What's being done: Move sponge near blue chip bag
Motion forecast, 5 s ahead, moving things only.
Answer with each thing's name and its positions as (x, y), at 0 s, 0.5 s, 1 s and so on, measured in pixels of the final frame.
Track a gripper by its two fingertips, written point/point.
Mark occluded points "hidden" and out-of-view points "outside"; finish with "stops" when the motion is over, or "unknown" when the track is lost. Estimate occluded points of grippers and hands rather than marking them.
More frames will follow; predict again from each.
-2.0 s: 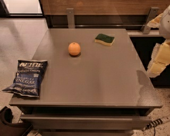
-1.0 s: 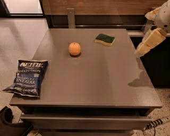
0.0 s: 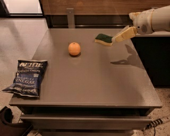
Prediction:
robot gripper: (113, 40)/(130, 15) (112, 40)/(129, 16) (110, 40)/(127, 19) (107, 42)/(123, 25) (105, 46)/(120, 31) (102, 47)/(116, 34) (101, 44)/(110, 36) (102, 43)/(109, 36) stops

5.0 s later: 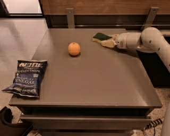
green and yellow sponge: (102, 39) (102, 38) (100, 37) (102, 35) (105, 32) (107, 32) (108, 33) (101, 39) (88, 46) (76, 55) (66, 64)
robot gripper: (101, 43)/(108, 36) (101, 43)/(108, 36) (99, 42)/(107, 34) (100, 40)/(109, 32) (104, 37)/(112, 29) (106, 38)/(114, 29) (106, 40)/(115, 29) (100, 46)/(108, 34) (87, 54)/(96, 41) (77, 63)/(83, 48) (69, 71)/(71, 54)

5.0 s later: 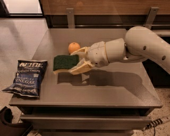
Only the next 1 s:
green and yellow sponge: (66, 64) (65, 67) (64, 68)
robot gripper: (69, 71)/(71, 54) (68, 74)/(69, 58) (67, 75)/(69, 58)

